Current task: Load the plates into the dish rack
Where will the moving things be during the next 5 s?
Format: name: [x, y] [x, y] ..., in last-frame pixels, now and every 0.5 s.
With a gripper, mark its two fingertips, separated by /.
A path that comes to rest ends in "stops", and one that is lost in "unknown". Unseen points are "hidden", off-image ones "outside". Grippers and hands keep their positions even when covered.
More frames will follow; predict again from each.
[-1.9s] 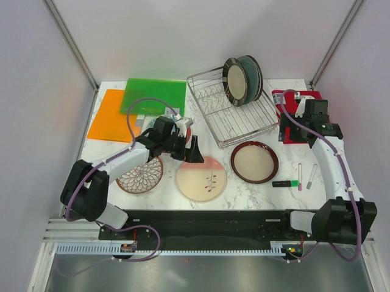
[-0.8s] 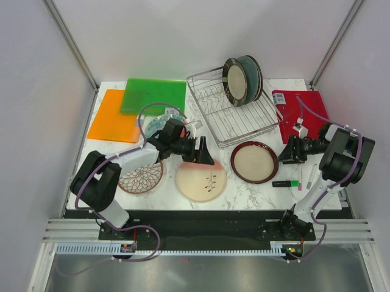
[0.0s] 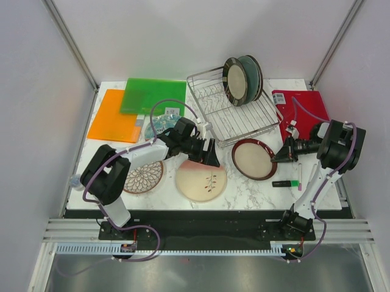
dark red-rimmed cream plate: [254, 159] [271, 167] [277, 155] [264, 135] [255, 139] [249, 146] [250, 147] [253, 126] [240, 91] [225, 72] [230, 79]
robot's left gripper: [207, 162]/[219, 165] [206, 159]/[219, 163] [214, 144]/[226, 149] [229, 126]/[240, 133] [238, 128]/[238, 128] [234, 137]/[234, 137] [233, 138]/[233, 138] [207, 106]/[221, 116] [166, 96]/[185, 106] [163, 105]/[182, 114] [163, 110]/[181, 119]
robot's right gripper: [272, 161]/[272, 161] [289, 161]/[289, 161] [297, 144]/[297, 144] [284, 124]/[284, 124] [275, 123]/[275, 123] [263, 130]/[265, 127] [254, 134]/[254, 133] [262, 122]/[263, 121] [259, 79]/[262, 78] [232, 66]/[237, 64] [239, 73]/[243, 72]

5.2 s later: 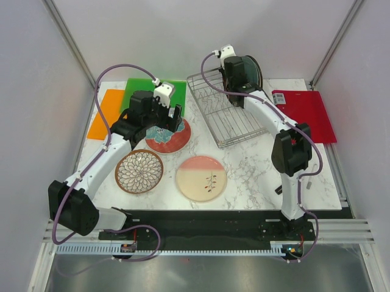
pink and cream plate: [202, 178] [202, 178] [202, 178] [202, 178] [202, 178] [202, 178] [202, 179] [206, 180] [215, 182] [221, 184] [224, 181]
robot's left gripper: [163, 110]/[181, 119] [164, 114]/[182, 122] [162, 129]/[180, 134] [164, 170]/[178, 165] [164, 155]/[178, 150] [176, 152]/[190, 151] [176, 165]/[190, 164] [184, 173]/[197, 173] [193, 174]/[193, 174] [199, 174]/[199, 174] [198, 167]/[208, 167]
robot's right gripper: [236, 75]/[239, 73] [231, 80]/[239, 76] [233, 80]/[251, 73] [229, 156]/[243, 154] [225, 168]/[238, 168] [228, 169]/[240, 171] [225, 170]/[236, 174] [222, 170]/[231, 175] [227, 172]/[236, 176] [227, 179]/[232, 182] [229, 180]/[230, 180]

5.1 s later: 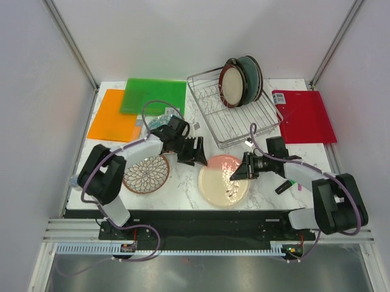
pink and cream plate: [224, 181] [227, 121] [229, 76] [229, 69] [227, 73] [226, 77] [225, 81] [225, 86] stops
robot's left gripper: [194, 164]/[206, 163] [154, 118]/[170, 118] [154, 116]/[170, 118] [156, 118]/[172, 120] [157, 118]/[172, 120] [157, 120]/[172, 122] [157, 123]/[172, 124] [153, 126]/[169, 127] [147, 128]/[164, 129] [114, 151]/[132, 150] [118, 170]/[129, 171]
robot's right gripper: [230, 178]/[231, 178] [234, 125]/[235, 123] [236, 67]/[239, 66] [237, 66]/[240, 66] [230, 72]/[233, 72] [228, 75]/[231, 75] [227, 80]/[229, 79] [227, 87]/[229, 87] [223, 81]/[238, 78] [216, 106]/[230, 102] [188, 158]/[198, 154]

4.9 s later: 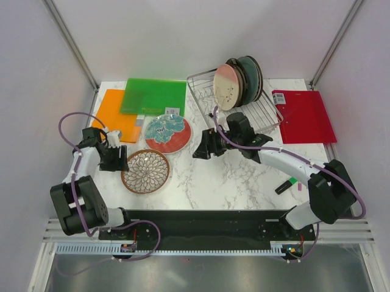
brown-rimmed petal-pattern plate: [145, 172] [149, 172] [154, 175] [155, 173] [162, 158] [188, 80] [215, 67] hidden hidden hidden hidden
robot's left gripper: [116, 169]/[128, 169] [132, 172]/[133, 172] [136, 171]/[136, 171] [137, 172]/[137, 172] [115, 144]/[130, 151] [120, 123]/[135, 130] [144, 123]/[156, 132] [143, 126]/[156, 133] [144, 126]/[157, 133] [144, 127]/[157, 133] [145, 129]/[158, 135]
robot's right gripper: [193, 156]/[204, 151] [177, 164]/[185, 161] [170, 172]/[177, 169] [168, 172]/[169, 172] [176, 154]/[177, 154] [206, 77]/[207, 76] [232, 64]/[234, 64] [231, 71]/[232, 71] [230, 74]/[231, 74] [228, 80]/[230, 79] [226, 82]/[227, 81]

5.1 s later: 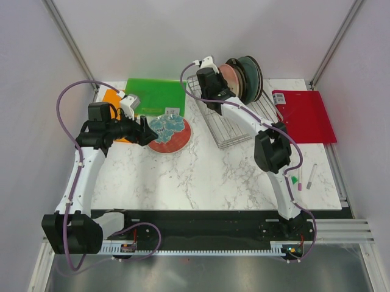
red and teal flower plate: [168, 133] [168, 133] [168, 133] [168, 133] [168, 133] [168, 133] [171, 141] [172, 150] [162, 160] [160, 165] [156, 163]
robot's left gripper: [145, 129]/[158, 135] [146, 130]/[158, 136] [146, 130]/[158, 136] [144, 132]/[157, 138] [145, 131]/[157, 130] [145, 120]/[156, 119] [149, 131]/[152, 131] [151, 151]/[152, 151] [143, 155]/[144, 155] [142, 148]/[143, 149] [142, 144]/[142, 144]
robot's right gripper: [225, 82]/[228, 81] [223, 83]/[232, 80] [219, 85]/[230, 80] [213, 76]/[226, 71] [195, 103]/[213, 93] [200, 125]/[217, 117] [194, 135]/[210, 127] [193, 147]/[206, 140] [186, 151]/[196, 145] [179, 151]/[188, 145] [170, 163]/[174, 159]

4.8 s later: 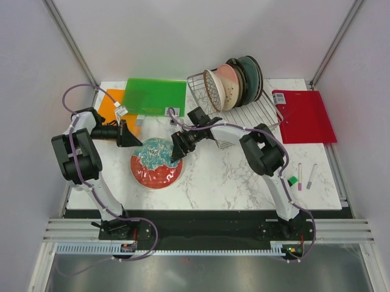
red and teal flower plate: [157, 163] [156, 163] [170, 127] [183, 69] [196, 70] [197, 78] hidden hidden hidden [204, 92] [204, 92]
robot's left gripper: [142, 144]/[142, 144] [142, 144]/[142, 144] [122, 124]/[135, 131] [142, 122]/[155, 130] [145, 119]/[158, 125] [147, 122]/[159, 127] [148, 127]/[160, 131] [148, 127]/[160, 132] [148, 127]/[160, 132] [141, 125]/[157, 129] [127, 108]/[146, 111]
robot's right gripper: [172, 161]/[178, 157] [170, 157]/[171, 157] [184, 123]/[185, 123] [200, 67]/[201, 66] [211, 70]/[213, 70] [214, 76]/[215, 76] [214, 86]/[215, 86] [214, 92]/[215, 91] [211, 91]/[216, 89] [207, 80]/[225, 74] [268, 50]/[291, 53]

